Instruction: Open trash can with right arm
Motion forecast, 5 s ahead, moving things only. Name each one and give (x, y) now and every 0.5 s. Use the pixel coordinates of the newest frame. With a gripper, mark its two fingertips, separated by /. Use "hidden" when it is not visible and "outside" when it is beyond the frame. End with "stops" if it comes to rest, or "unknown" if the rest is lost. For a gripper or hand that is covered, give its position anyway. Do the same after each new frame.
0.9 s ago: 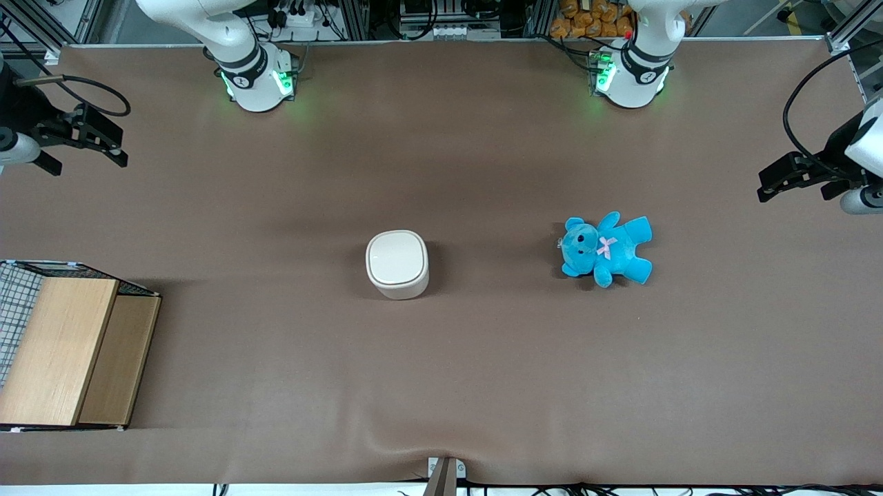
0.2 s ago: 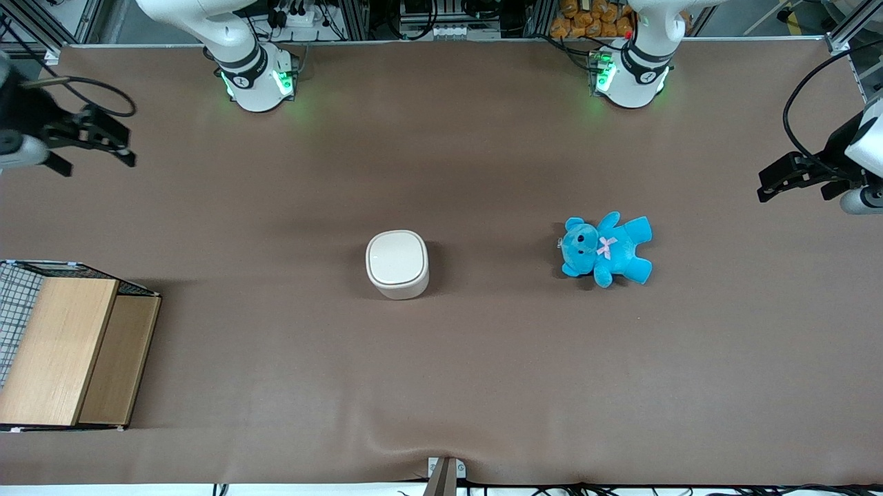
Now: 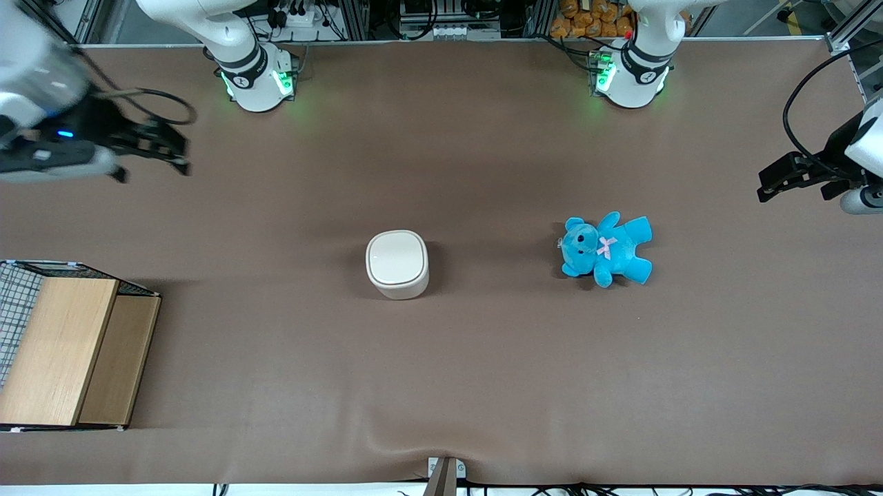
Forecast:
gripper: (128, 179)/(185, 171) (262, 228)/(312, 219) (338, 254)/(358, 249) (371, 258)/(372, 258) (372, 262)/(373, 261) (372, 268)/(374, 267) (371, 268)/(375, 268) (371, 270)/(375, 269) (360, 270)/(368, 269) (268, 264)/(311, 260) (143, 223)/(202, 216)

